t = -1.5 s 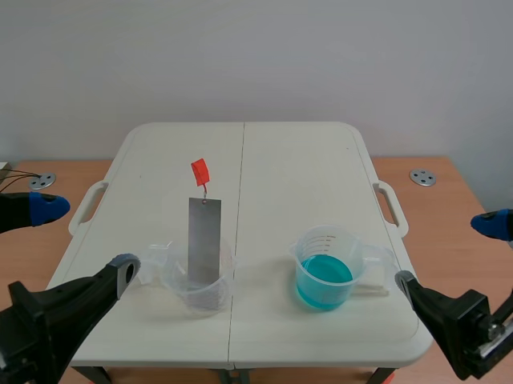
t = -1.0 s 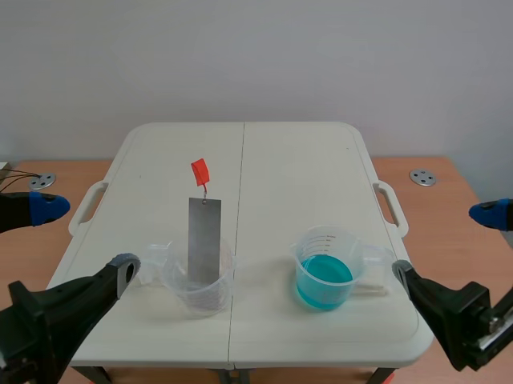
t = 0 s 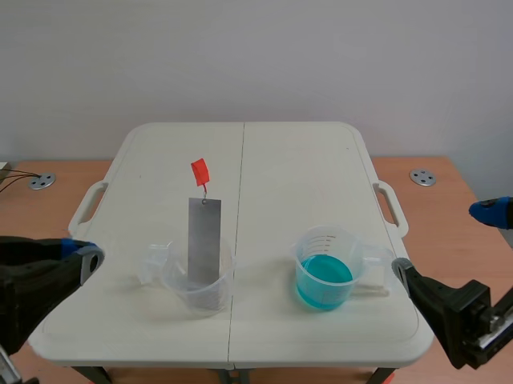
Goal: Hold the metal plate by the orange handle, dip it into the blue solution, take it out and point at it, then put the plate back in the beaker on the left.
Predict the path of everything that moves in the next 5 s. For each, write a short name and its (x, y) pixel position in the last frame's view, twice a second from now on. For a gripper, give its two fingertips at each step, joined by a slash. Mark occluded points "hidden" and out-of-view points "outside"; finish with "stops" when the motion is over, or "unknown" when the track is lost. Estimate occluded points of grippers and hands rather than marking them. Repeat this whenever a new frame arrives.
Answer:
robot's left gripper: (96, 254)/(96, 254) outside outside outside outside outside outside stops
robot's right gripper: (410, 261)/(482, 214) (409, 252)/(482, 206) (376, 235)/(444, 191) (334, 207)/(397, 169) (285, 194)/(343, 167) (242, 183)/(296, 165) (207, 181)/(259, 166) (172, 179)/(225, 168) (157, 178)/(211, 170) (163, 176)/(205, 171) (174, 175)/(196, 172)

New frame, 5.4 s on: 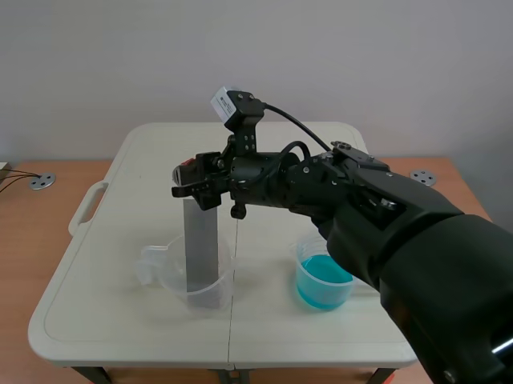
metal plate with orange handle: (200, 242) (193, 242) (187, 243) (178, 242) (167, 222) (165, 186) (178, 144) (241, 131) (317, 128) (343, 133) (355, 139)
robot's left gripper: outside outside outside outside outside outside outside outside (19, 268)/(19, 268) (138, 261)/(138, 261) (219, 235)/(219, 235)
robot's right gripper: (181, 173)/(189, 172) (177, 174)/(178, 174) (164, 177)/(165, 177) (145, 184)/(146, 184) (133, 169)/(134, 168) (115, 131)/(116, 130) (136, 58)/(137, 57) (210, 30)/(212, 29) (303, 27)/(304, 26) (344, 40)/(345, 40) (352, 47)/(352, 47)

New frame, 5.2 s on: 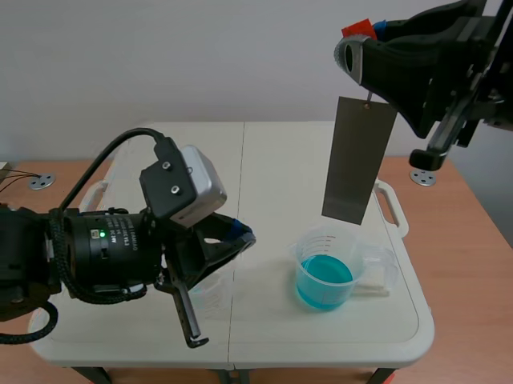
metal plate with orange handle: (357, 142) (356, 144) (356, 145) (356, 146) (356, 148) (356, 148) (356, 156) (350, 177) (339, 207) (328, 230) (327, 246)
robot's left gripper: (248, 239)/(248, 239) (276, 229)/(276, 229) (271, 229)/(271, 229) (192, 206)/(192, 206) (29, 275)/(29, 275) outside outside outside stops
robot's right gripper: (351, 48)/(352, 48) (351, 51)/(352, 50) (351, 54)/(352, 54) (351, 54)/(352, 54) (351, 55)/(352, 55) (351, 55)/(352, 54) (351, 60)/(352, 60) (340, 94)/(341, 93) (332, 139)/(333, 139) (322, 172)/(322, 171) (319, 191)/(320, 190)

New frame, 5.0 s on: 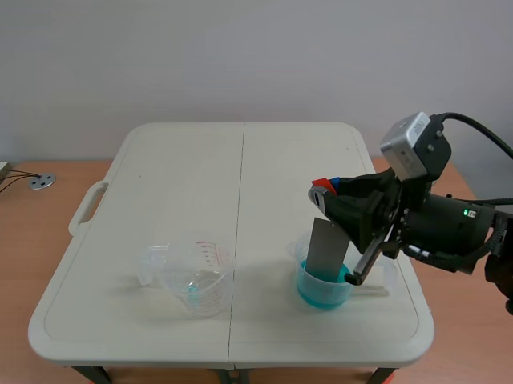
metal plate with orange handle: (327, 246) (327, 246) (327, 246) (327, 246) (327, 245) (328, 236) (335, 205) (336, 180) (329, 165) (335, 161) (340, 157)
robot's left gripper: outside outside outside outside outside outside outside outside (7, 316)/(7, 316) (114, 252)/(114, 252) (199, 237)/(199, 237)
robot's right gripper: (319, 191)/(320, 190) (319, 191)/(320, 191) (319, 191)/(320, 191) (319, 191)/(320, 191) (319, 191)/(320, 191) (319, 177)/(320, 177) (334, 141)/(335, 140) (329, 101)/(330, 100) (319, 80)/(320, 79) (333, 66)/(334, 65) (333, 67)/(334, 67)

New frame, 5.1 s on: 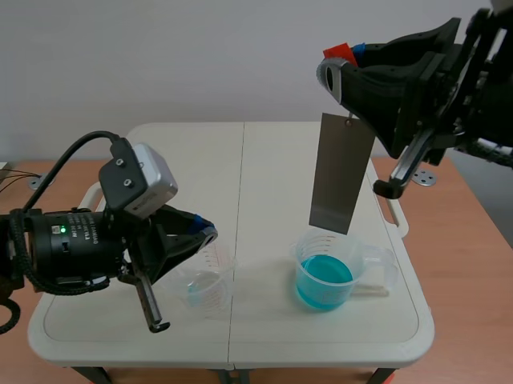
metal plate with orange handle: (341, 156) (340, 157) (340, 157) (340, 157) (341, 158) (341, 158) (314, 157) (259, 148) (205, 151) (171, 171) (158, 193)
robot's left gripper: (209, 234)/(209, 234) (248, 229)/(248, 229) (256, 222)/(256, 222) (240, 224)/(240, 224) (104, 207)/(104, 207) (3, 326)/(3, 326) outside outside outside outside outside
robot's right gripper: (333, 67)/(334, 67) (333, 67)/(334, 67) (333, 68)/(334, 67) (333, 68)/(334, 68) (333, 69)/(334, 68) (333, 69)/(334, 68) (309, 67)/(310, 66) (243, 54)/(244, 53) (164, 47)/(165, 46) (135, 88)/(136, 88) (115, 122)/(116, 121)

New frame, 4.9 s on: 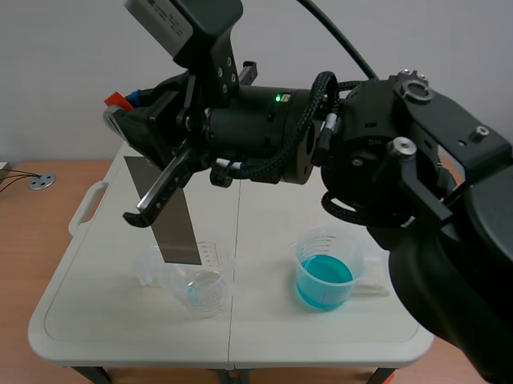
metal plate with orange handle: (160, 193) (160, 200) (165, 213) (175, 233) (181, 252) (184, 255) (194, 249) (203, 243) stops
robot's left gripper: outside outside outside outside outside outside outside outside outside outside/(37, 274) (39, 237)/(116, 294)
robot's right gripper: (121, 115)/(122, 114) (114, 122)/(115, 121) (128, 145)/(129, 144) (147, 173)/(148, 173) (156, 203)/(156, 203) (146, 211)/(166, 196) (167, 185)/(208, 160) (160, 182)/(219, 146) (257, 184)/(317, 141) (318, 244)/(381, 191) (340, 286)/(407, 225)

